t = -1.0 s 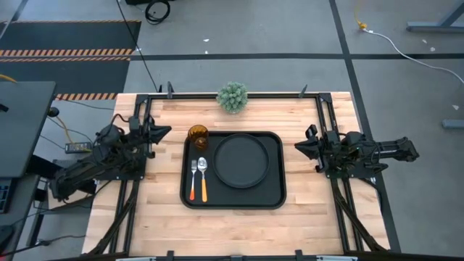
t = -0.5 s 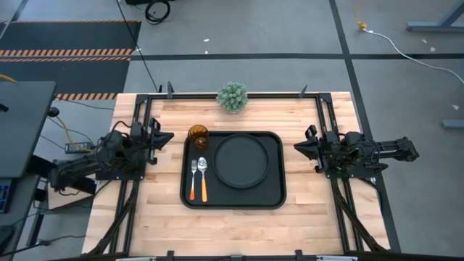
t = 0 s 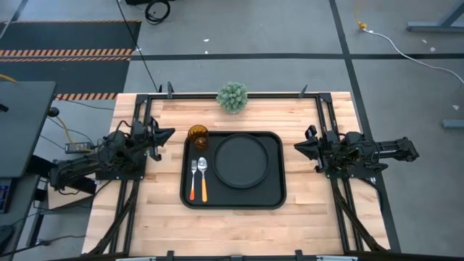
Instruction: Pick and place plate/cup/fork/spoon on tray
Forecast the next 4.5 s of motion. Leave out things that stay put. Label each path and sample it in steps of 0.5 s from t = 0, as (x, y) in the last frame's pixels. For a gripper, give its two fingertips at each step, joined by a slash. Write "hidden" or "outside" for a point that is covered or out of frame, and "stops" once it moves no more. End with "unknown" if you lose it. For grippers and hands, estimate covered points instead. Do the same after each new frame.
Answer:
robot's left gripper: (175, 129)/(175, 130) (178, 130)/(178, 131) (177, 130)/(178, 130) (180, 140)/(180, 140) stops
robot's right gripper: (294, 147)/(293, 145) (291, 143)/(291, 141) (291, 135)/(292, 133) stops

